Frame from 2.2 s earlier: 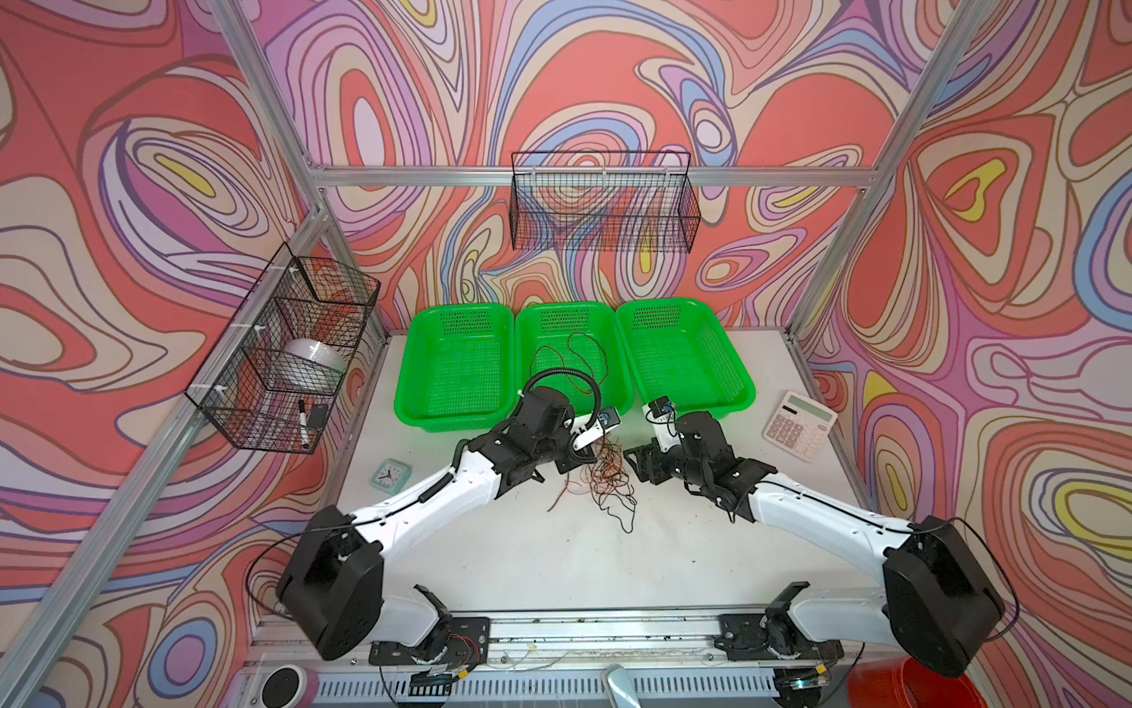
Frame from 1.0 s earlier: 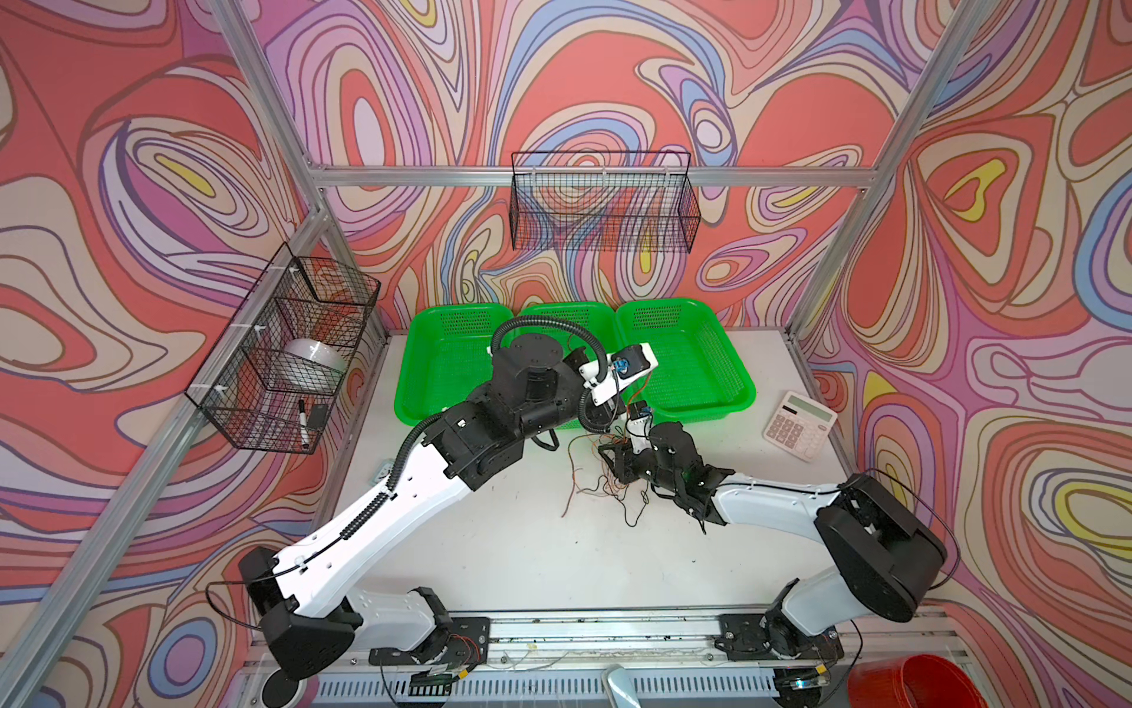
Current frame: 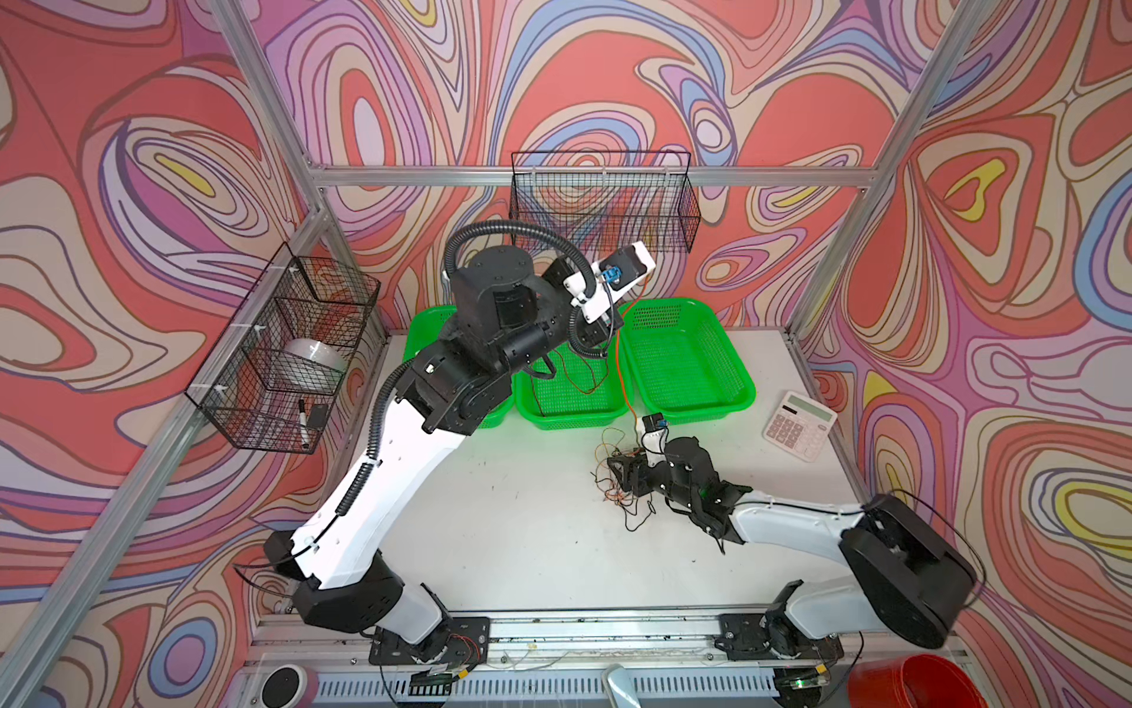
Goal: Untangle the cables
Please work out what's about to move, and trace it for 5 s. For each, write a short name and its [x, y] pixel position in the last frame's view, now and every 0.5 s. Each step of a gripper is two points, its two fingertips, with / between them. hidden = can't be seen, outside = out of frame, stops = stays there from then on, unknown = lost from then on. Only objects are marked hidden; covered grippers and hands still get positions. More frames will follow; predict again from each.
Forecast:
red cable: [617, 375] [614, 382] [604, 391] [584, 405] [587, 413] [594, 421] [603, 425] [607, 425] [614, 414] [633, 363] [600, 356]
robot's left gripper: [634, 270]/[635, 272] [635, 279]/[636, 281] [605, 292]/[606, 293] [545, 352]/[546, 353] [524, 399]/[560, 432] [581, 399]/[600, 431] [603, 400]/[609, 414] [609, 407]/[610, 408] [623, 389]/[623, 391] [618, 320]/[619, 322] [588, 293]/[589, 294]
robot's right gripper: [608, 462]/[632, 453] [613, 447]/[633, 435] [622, 428]/[622, 427] [627, 406]/[628, 406] [631, 412]/[631, 412] [629, 416]/[629, 416] [627, 416]/[627, 416] [625, 417]/[634, 411] [617, 426]/[626, 422] [609, 453]/[622, 449] [627, 431]/[646, 425]

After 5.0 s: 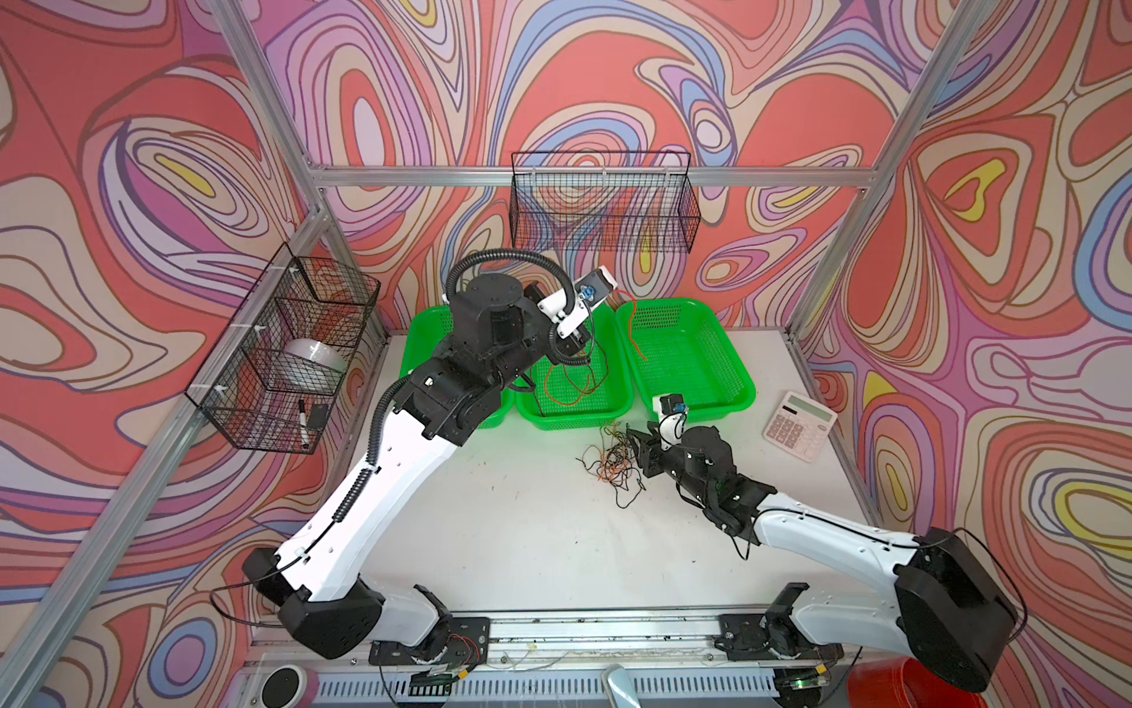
red cable: [600, 356] [577, 358] [562, 368] stops
black cable: [614, 467] [614, 467] [614, 467] [614, 467] [614, 467] [614, 467] [614, 467] [622, 464] [618, 472] [611, 483] [606, 491]
robot's left gripper: [587, 293]/[589, 294] [572, 287]/[573, 288] [559, 317]/[561, 317] [543, 328]/[573, 340] [537, 378]/[564, 398] [547, 412]/[570, 431] [555, 410]/[578, 430] [567, 422]/[590, 445] [585, 419]/[609, 445] [591, 417]/[617, 438] [576, 448]/[602, 467]
robot's right gripper: [627, 431]/[646, 425] [641, 440]/[661, 433] [661, 443]/[682, 438] [653, 453]/[673, 448] [625, 450]/[644, 445] [628, 450]/[640, 449] [625, 453]/[627, 453] [624, 431]/[624, 431] [617, 434]/[618, 434] [613, 440]/[613, 440] [630, 412]/[630, 412]

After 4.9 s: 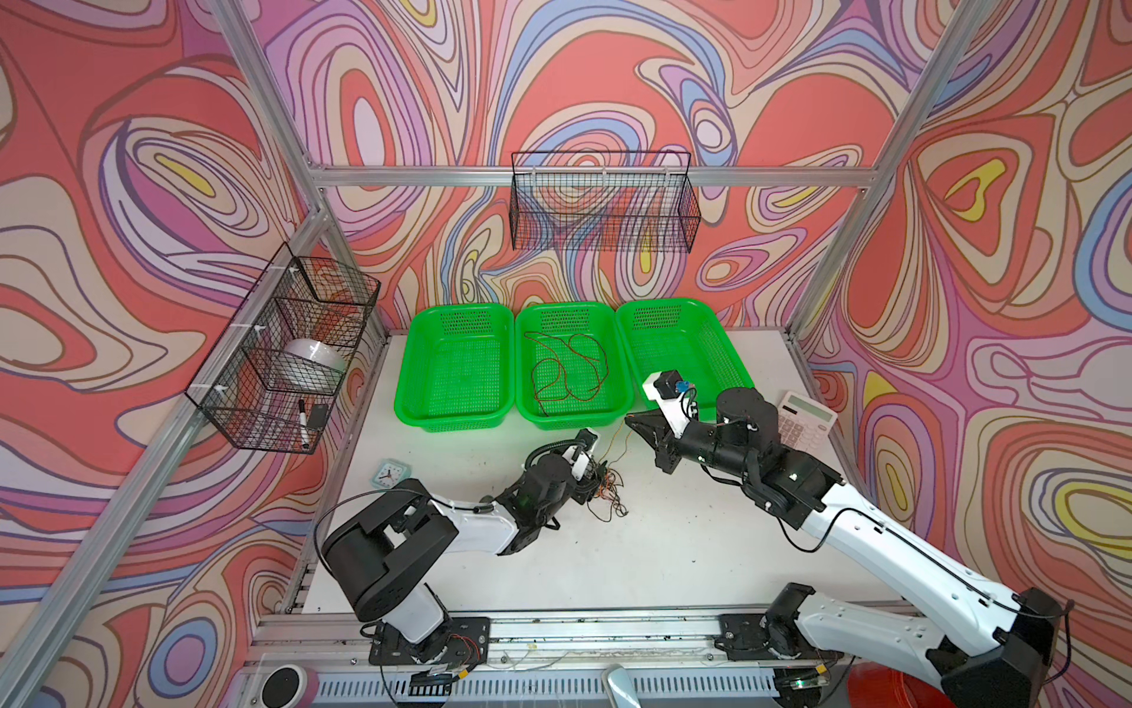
orange cable: [612, 474] [620, 463] [623, 458] [620, 459] [620, 461] [623, 461] [625, 459] [627, 453] [629, 446] [632, 442] [641, 432]
robot's left gripper: [579, 444]/[605, 462] [580, 444]/[609, 471] [595, 422]/[622, 458] [630, 420]/[645, 442] [641, 428]/[642, 428] [643, 423]/[644, 424] [643, 430]/[644, 431] [632, 413]/[632, 414] [631, 415]/[632, 416] [647, 419]/[648, 420] [666, 416]/[666, 417]
robot's right gripper: [626, 419]/[627, 419] [640, 396]/[640, 396] [633, 402]/[633, 402] [630, 403]/[630, 403] [632, 406]/[653, 387] [640, 443]/[671, 424] [617, 445]/[641, 428] [653, 444]/[681, 423] [664, 439]/[695, 420] [628, 458]/[652, 443] [620, 457]/[627, 453]

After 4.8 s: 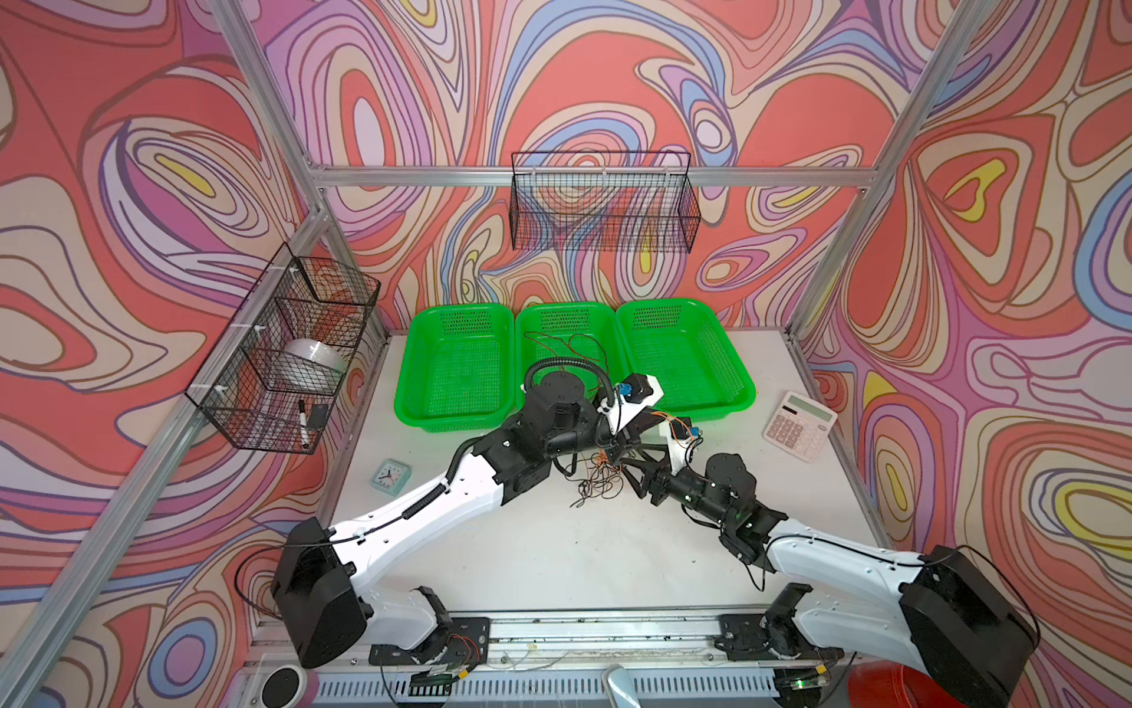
orange cable: [635, 441] [650, 420] [650, 371] [644, 361] [644, 365] [635, 366] [602, 386] [606, 393] [598, 380] [544, 358] [489, 359]
robot's left gripper: [664, 416]/[664, 417] [669, 395]/[670, 396] [658, 326]/[659, 327] [644, 314]/[645, 315] [647, 317]/[648, 318] [629, 333]/[630, 334] [591, 391]/[591, 392] [599, 402]/[600, 402] [607, 369]/[608, 370] [529, 324]/[530, 324] [462, 320]/[463, 320]
robot's right gripper: [617, 460]/[635, 447] [626, 456]/[626, 456] [629, 476]/[629, 476] [641, 457]/[662, 452] [629, 452]/[648, 440] [628, 415]/[628, 415] [629, 390]/[630, 390] [622, 407]/[622, 407] [616, 398]/[616, 398] [548, 360]/[550, 359] [514, 393]/[530, 380]

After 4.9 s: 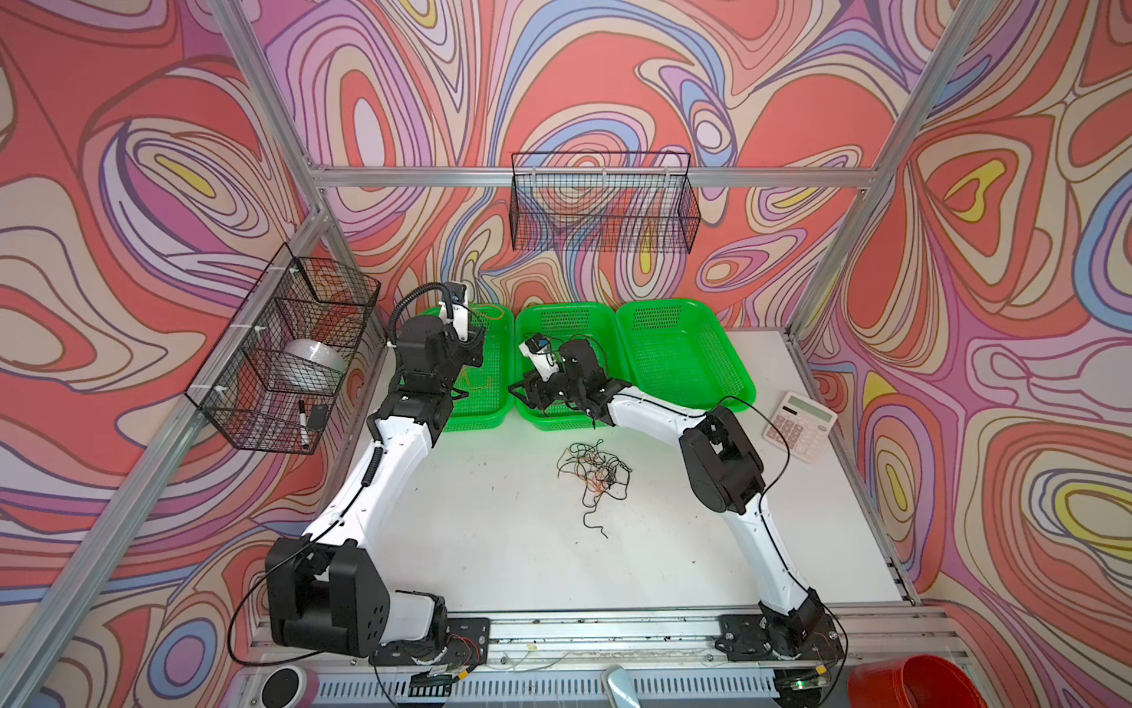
robot's left gripper: [468, 315]/[469, 316] [464, 335]/[464, 336] [444, 338]/[475, 339] [491, 374]/[519, 382] [541, 438]/[561, 450] [527, 434]/[549, 441] [525, 438]/[549, 447] [539, 449]/[560, 463] [545, 452]/[565, 467] [549, 442]/[570, 456] [565, 442]/[565, 443]
robot's right gripper: [509, 387]/[524, 375] [542, 387]/[562, 372] [599, 430]/[621, 419] [603, 461]/[622, 452] [612, 471]/[623, 466] [582, 467]/[603, 456] [588, 477]/[590, 476] [595, 471]/[595, 471] [595, 462]/[595, 462] [595, 459]/[595, 459] [603, 456]/[603, 456]

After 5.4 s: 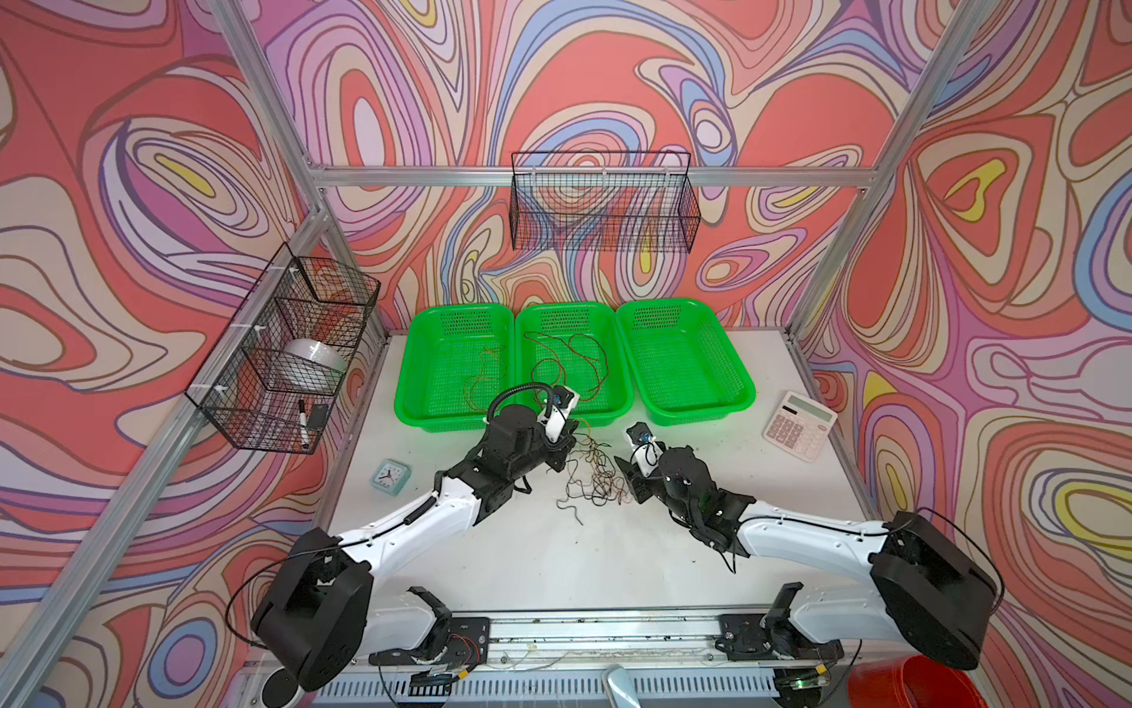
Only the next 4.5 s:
orange cable: [600, 474] [608, 468] [613, 466] [612, 457] [618, 406] [622, 380] [624, 377] [626, 378] [649, 367] [635, 347]
black cable: [591, 476] [599, 473] [608, 481] [608, 485] [607, 471] [611, 464] [612, 462] [605, 463] [606, 480] [610, 497]
robot's left gripper: [576, 423]/[576, 424] [598, 411]/[599, 412] [620, 411]/[621, 412] [630, 379]/[630, 380] [635, 339]/[636, 340] [639, 289]/[640, 290] [644, 297]/[645, 298] [654, 304]/[655, 305] [660, 268]/[661, 269] [652, 235]/[652, 236]
robot's right gripper: [615, 458]/[635, 445] [613, 450]/[634, 430] [599, 438]/[611, 427] [603, 459]/[613, 452] [602, 469]/[614, 461] [603, 473]/[618, 465] [607, 448]/[629, 429] [593, 428]/[613, 414] [592, 455]/[608, 446] [602, 481]/[622, 471]

